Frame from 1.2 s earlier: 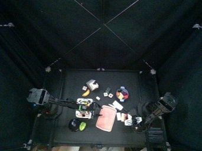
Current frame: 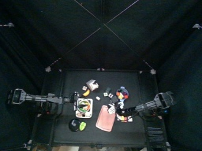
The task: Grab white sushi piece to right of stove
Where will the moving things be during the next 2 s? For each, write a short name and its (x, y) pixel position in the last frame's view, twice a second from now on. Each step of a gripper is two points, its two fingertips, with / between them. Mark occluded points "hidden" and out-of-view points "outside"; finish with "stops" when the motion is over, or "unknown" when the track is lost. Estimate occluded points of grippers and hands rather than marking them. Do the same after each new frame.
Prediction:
robot's right gripper: (107, 106)/(113, 103) (98, 101)/(103, 97) (96, 101)/(101, 96) stops

